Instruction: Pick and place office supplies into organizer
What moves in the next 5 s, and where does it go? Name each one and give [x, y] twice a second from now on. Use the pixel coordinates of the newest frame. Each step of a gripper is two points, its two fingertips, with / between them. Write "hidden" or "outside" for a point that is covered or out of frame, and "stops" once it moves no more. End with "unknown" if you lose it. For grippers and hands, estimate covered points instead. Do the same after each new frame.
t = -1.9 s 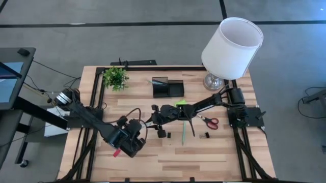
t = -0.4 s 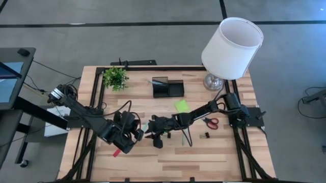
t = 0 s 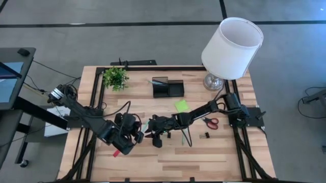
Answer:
robot's left gripper: [140, 122]/[141, 123] [140, 125]/[141, 127] [139, 126]/[141, 127] [139, 126]/[141, 127] [140, 128]/[142, 130] [134, 137]/[135, 138] [132, 136]/[133, 138] [134, 135]/[137, 140] [135, 132]/[138, 136] [134, 136]/[136, 139] [135, 137]/[135, 138]

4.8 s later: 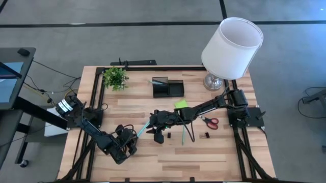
robot's left gripper: [134, 136]/[136, 138] [135, 138]/[135, 138] [136, 139]/[136, 139] [135, 139]/[135, 139] [135, 139]/[135, 139] [135, 139]/[135, 139] [136, 140]/[136, 140] [136, 140]/[136, 140] [133, 120]/[133, 120] [123, 101]/[123, 101] [123, 100]/[123, 100]
robot's right gripper: [146, 132]/[146, 129] [147, 130]/[146, 126] [152, 127]/[151, 123] [149, 129]/[147, 125] [147, 129]/[146, 126] [147, 130]/[147, 128] [148, 133]/[147, 132] [146, 134]/[146, 133] [149, 124]/[149, 124] [161, 94]/[161, 94] [169, 77]/[170, 76]

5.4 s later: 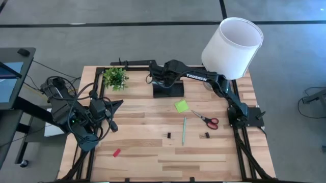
robot's left gripper: [123, 101]/[123, 101] [124, 102]/[124, 102] [124, 102]/[124, 102] [124, 103]/[124, 103] [124, 103]/[124, 103] [127, 107]/[127, 107] [123, 106]/[123, 106] [122, 109]/[122, 109] [111, 93]/[111, 93] [108, 89]/[108, 89] [109, 87]/[109, 87]
robot's right gripper: [169, 80]/[169, 79] [169, 84]/[169, 83] [169, 87]/[169, 83] [170, 80]/[171, 75] [177, 102]/[179, 98] [179, 140]/[181, 137] [179, 158]/[183, 156] [175, 154]/[180, 153] [176, 154]/[180, 154] [188, 127]/[190, 126] [166, 140]/[168, 139]

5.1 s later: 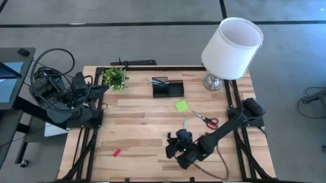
robot's left gripper: [110, 87]/[110, 87] [110, 88]/[110, 88] [111, 90]/[111, 90] [113, 96]/[113, 96] [113, 94]/[113, 94] [112, 95]/[112, 95] [112, 95]/[112, 95] [112, 95]/[112, 95] [111, 95]/[111, 95] [112, 98]/[112, 98] [112, 98]/[112, 98]
robot's right gripper: [167, 140]/[169, 139] [181, 147]/[181, 147] [170, 152]/[171, 151] [183, 150]/[184, 150] [182, 147]/[183, 147] [181, 150]/[185, 148] [182, 146]/[185, 146] [179, 141]/[181, 141] [179, 141]/[181, 141] [181, 139]/[183, 139] [180, 137]/[182, 137]

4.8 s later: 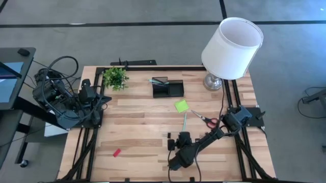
mint green pencil: [184, 127] [184, 127] [183, 126] [182, 126] [180, 126] [179, 128] [178, 132] [176, 134] [173, 135] [170, 136] [168, 135]
robot's left gripper: [112, 98]/[112, 98] [112, 99]/[112, 99] [112, 99]/[112, 99] [112, 99]/[112, 99] [114, 101]/[114, 101] [117, 104]/[117, 104] [137, 131]/[137, 132] [152, 131]/[149, 137] [169, 128]/[165, 134] [169, 126]/[165, 132] [168, 127]/[165, 131]
robot's right gripper: [181, 137]/[183, 137] [182, 140]/[183, 140] [181, 142]/[183, 141] [182, 141]/[184, 141] [182, 141]/[183, 140] [182, 144]/[182, 144] [182, 147]/[182, 147] [180, 148]/[180, 148] [178, 146]/[178, 146] [173, 144]/[173, 144] [170, 140]/[170, 140]

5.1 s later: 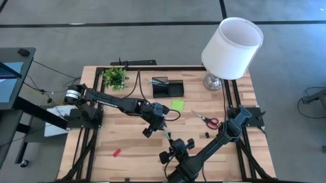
mint green pencil: [168, 134] hidden hidden [159, 64] [160, 68] [164, 68] [165, 74] [165, 76] [165, 76] [162, 83] [162, 83]
robot's left gripper: [167, 127]/[165, 130] [165, 125]/[165, 126] [171, 97]/[171, 98] [164, 63]/[164, 64] [166, 66]/[166, 67] [167, 65]/[167, 66] [170, 75]/[170, 76] [170, 74]/[170, 75] [171, 72]/[171, 73] [172, 73]/[172, 76] [168, 63]/[168, 66]
robot's right gripper: [170, 140]/[170, 140] [168, 147]/[170, 146] [176, 150]/[179, 148] [179, 131]/[181, 129] [187, 113]/[189, 111] [185, 101]/[187, 99] [182, 95]/[185, 93] [182, 96]/[184, 95] [182, 96]/[185, 95] [182, 98]/[185, 96] [183, 102]/[185, 100]

